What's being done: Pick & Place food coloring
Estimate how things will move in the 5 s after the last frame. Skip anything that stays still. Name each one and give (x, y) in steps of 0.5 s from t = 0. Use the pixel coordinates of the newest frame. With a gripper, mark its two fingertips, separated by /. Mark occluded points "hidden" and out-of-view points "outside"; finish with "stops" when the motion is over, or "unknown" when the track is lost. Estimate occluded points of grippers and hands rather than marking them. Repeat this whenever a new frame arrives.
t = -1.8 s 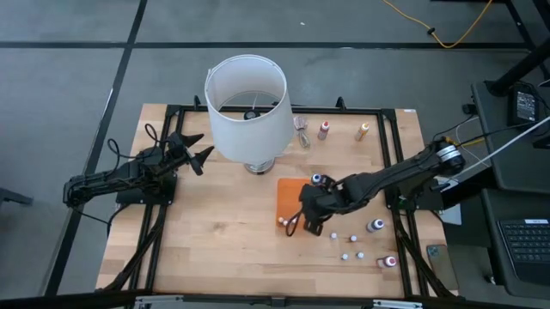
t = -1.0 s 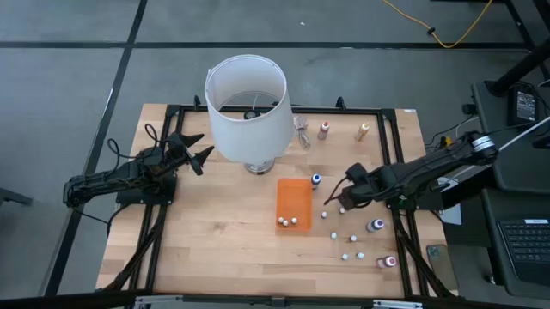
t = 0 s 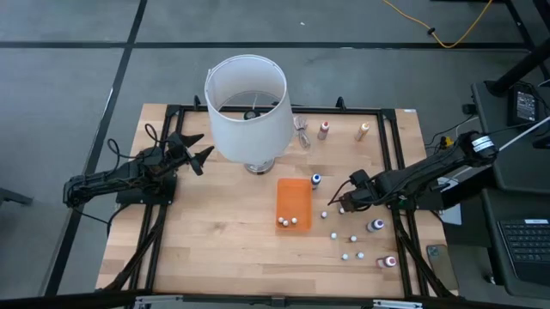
robot's right gripper: (350, 199)/(361, 194) (353, 198)/(359, 195) (349, 195)/(352, 193) (337, 195)/(339, 192) (312, 209)/(313, 205) (306, 216)/(306, 212) (301, 223)/(302, 219) (299, 224)/(299, 220) stops

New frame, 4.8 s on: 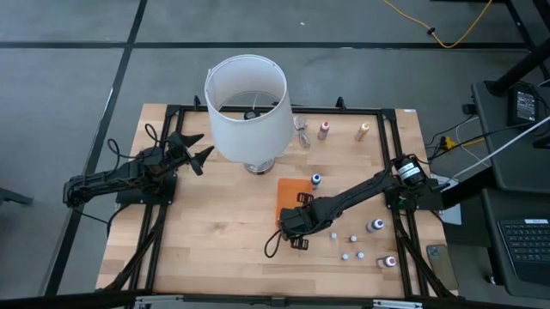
robot's right gripper: (295, 225)/(295, 220) (295, 225)/(295, 219) (295, 223)/(296, 216) (300, 214)/(304, 205) (320, 204)/(329, 195) (339, 202)/(348, 195) (339, 211)/(348, 204) (338, 214)/(346, 207) (341, 212)/(344, 209) (340, 210)/(343, 207) (321, 215)/(323, 212)

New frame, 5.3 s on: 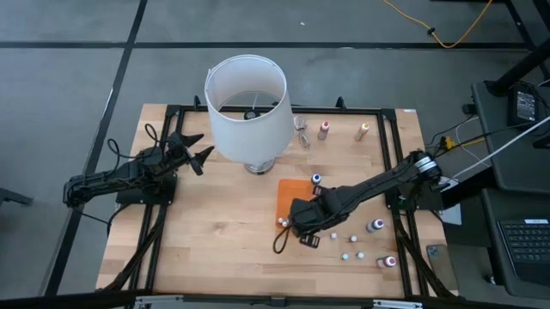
robot's right gripper: (308, 221)/(309, 217) (305, 223)/(306, 220) (302, 224)/(303, 220) (302, 226)/(303, 221) (300, 228)/(302, 218) (304, 225)/(308, 214) (328, 239)/(332, 222) (350, 240)/(352, 223) (352, 243)/(354, 226) (354, 244)/(356, 228) (354, 242)/(354, 233)

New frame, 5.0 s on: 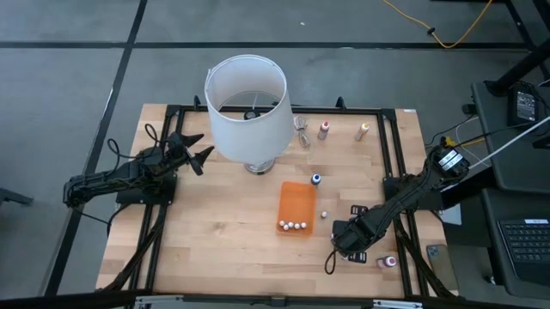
robot's right gripper: (354, 242)/(354, 233) (355, 241)/(356, 237) (356, 234)/(356, 230) (329, 228)/(329, 224) (302, 220)/(302, 216) (293, 217)/(294, 213) (288, 216)/(288, 212) (286, 217)/(287, 212) (285, 218)/(286, 211) (284, 211)/(284, 204) (294, 219)/(296, 206)

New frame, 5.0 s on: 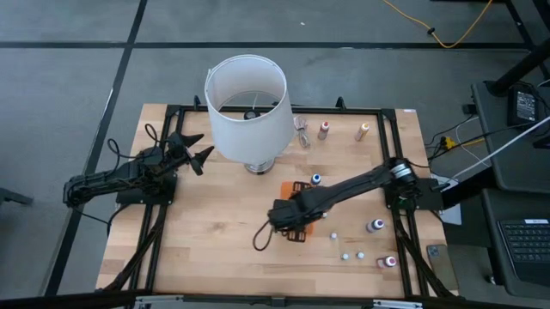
robot's right gripper: (294, 219)/(296, 206) (317, 219)/(322, 201) (325, 221)/(327, 203) (326, 221)/(327, 203) (324, 220)/(325, 202) (324, 216)/(324, 205) (325, 213)/(325, 209) (327, 212)/(327, 209) (325, 210)/(325, 207) (304, 212)/(304, 209) (292, 215)/(292, 212)

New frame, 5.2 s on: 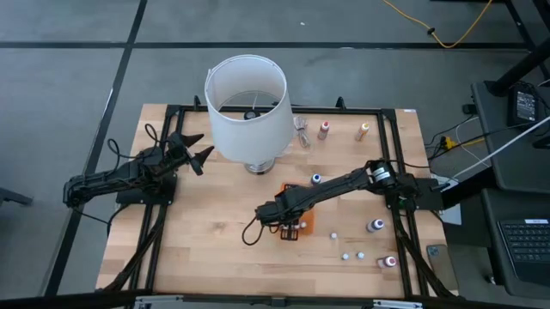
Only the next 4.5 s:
robot's right gripper: (290, 216)/(290, 213) (286, 216)/(287, 212) (288, 216)/(289, 208) (293, 219)/(295, 208) (315, 233)/(320, 217) (331, 238)/(338, 223) (333, 242)/(339, 227) (332, 241)/(336, 230) (334, 237)/(335, 234) (326, 228)/(327, 224)

